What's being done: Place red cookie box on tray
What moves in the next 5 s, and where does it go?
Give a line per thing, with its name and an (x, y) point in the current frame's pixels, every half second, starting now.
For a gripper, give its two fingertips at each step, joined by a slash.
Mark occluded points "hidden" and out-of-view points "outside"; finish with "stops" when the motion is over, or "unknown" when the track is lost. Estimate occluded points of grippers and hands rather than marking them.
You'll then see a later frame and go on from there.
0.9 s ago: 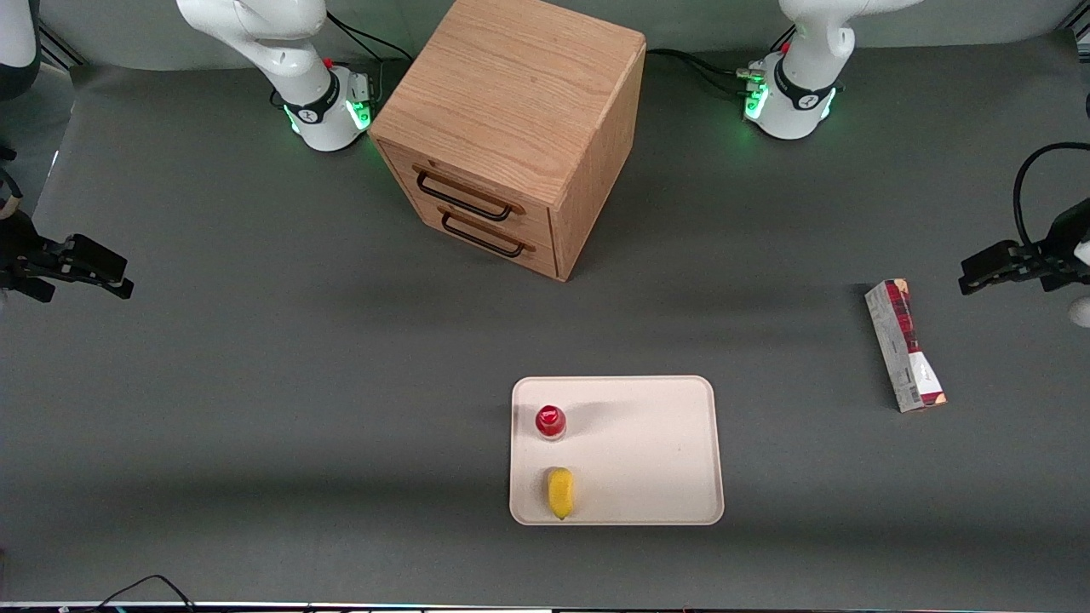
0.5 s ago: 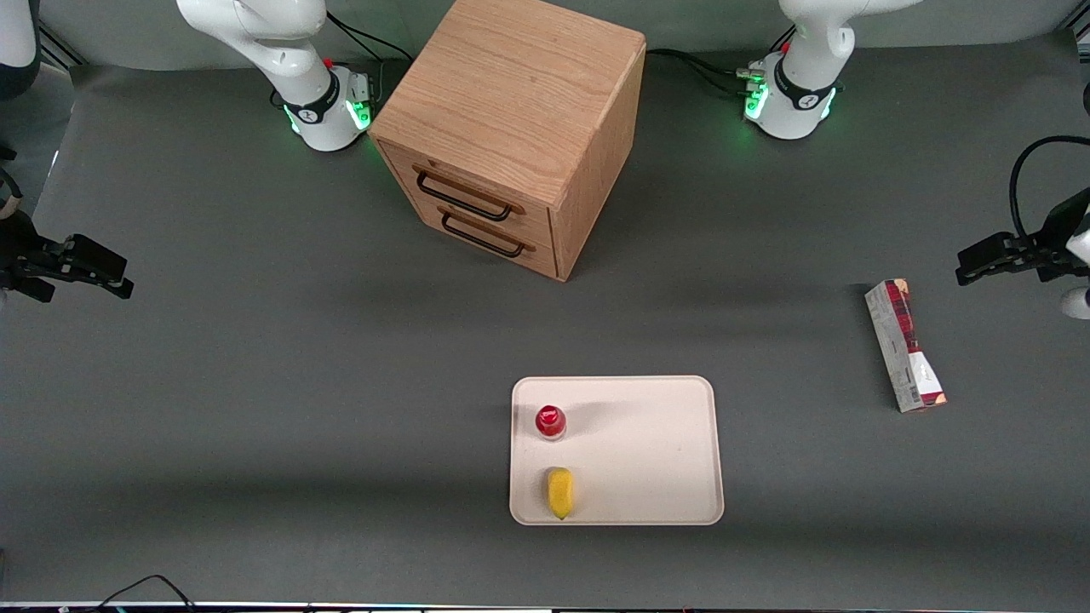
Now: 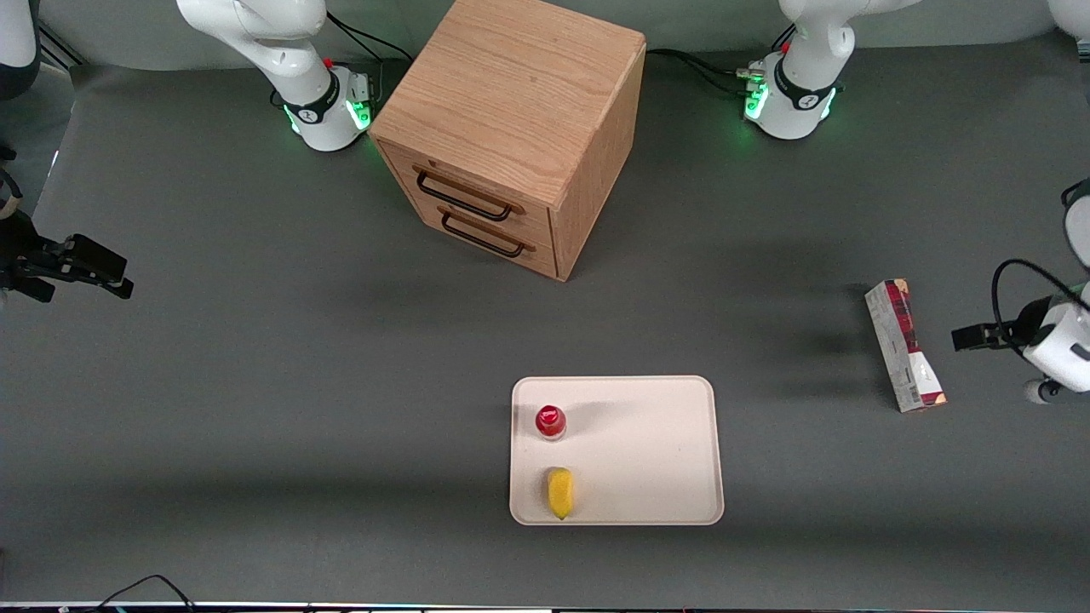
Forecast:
red and white cookie box: (904, 346) (904, 346) (904, 346) (911, 349) (943, 362) (917, 391) (785, 423) (704, 439) stops
gripper: (959, 344)/(1024, 340) (917, 354)/(971, 350) (888, 351)/(932, 346) (897, 350)/(903, 350) (918, 366)/(922, 366) (936, 384)/(941, 384) (763, 436)/(767, 436) (693, 443)/(697, 443) (694, 447)/(699, 447) (677, 453)/(718, 453) (749, 457)/(805, 448)

